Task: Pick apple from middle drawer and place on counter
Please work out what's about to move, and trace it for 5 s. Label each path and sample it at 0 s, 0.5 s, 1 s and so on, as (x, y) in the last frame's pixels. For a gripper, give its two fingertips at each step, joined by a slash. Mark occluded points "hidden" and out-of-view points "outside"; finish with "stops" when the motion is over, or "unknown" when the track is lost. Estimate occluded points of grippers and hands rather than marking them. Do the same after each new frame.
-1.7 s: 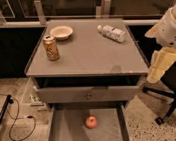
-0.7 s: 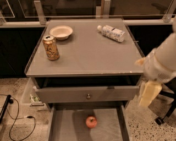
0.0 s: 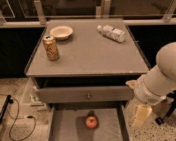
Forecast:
robot gripper: (126, 83)/(136, 126) (123, 87)/(133, 130) (116, 100)/(124, 139) (113, 108)/(120, 140) (110, 111)/(115, 140) (108, 112)/(110, 140) (105, 112)/(105, 140) (102, 112)/(101, 140) (100, 111)/(99, 139) (97, 107)/(96, 135) (95, 106)/(93, 134)

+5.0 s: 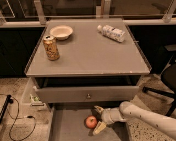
red apple: (91, 122) (91, 122) (91, 122) (91, 122) (91, 122) (91, 122) (91, 121) (92, 122) (93, 126) (95, 129) (99, 128)
robot gripper: (95, 106)/(93, 134) (94, 108)/(93, 135) (92, 110)/(92, 134) (91, 112)/(90, 132) (89, 115)/(88, 130) (89, 115)/(88, 129) (89, 115)/(88, 129) (90, 115)/(89, 129) (90, 118)/(90, 135) (91, 120)/(92, 139) (95, 118)/(95, 138)

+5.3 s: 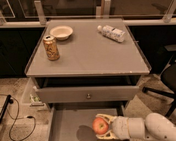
red apple: (100, 126) (106, 115) (111, 105) (113, 93) (108, 80) (103, 63) (101, 51) (102, 51) stops
robot gripper: (96, 116)/(96, 136) (101, 105)/(101, 126) (106, 94)/(107, 115) (108, 83)/(109, 104) (102, 70)/(105, 91) (96, 54)/(101, 74) (95, 43)/(100, 62) (97, 43)/(99, 60) (98, 42)/(98, 59) (98, 41)/(98, 59) (100, 38)/(100, 62)

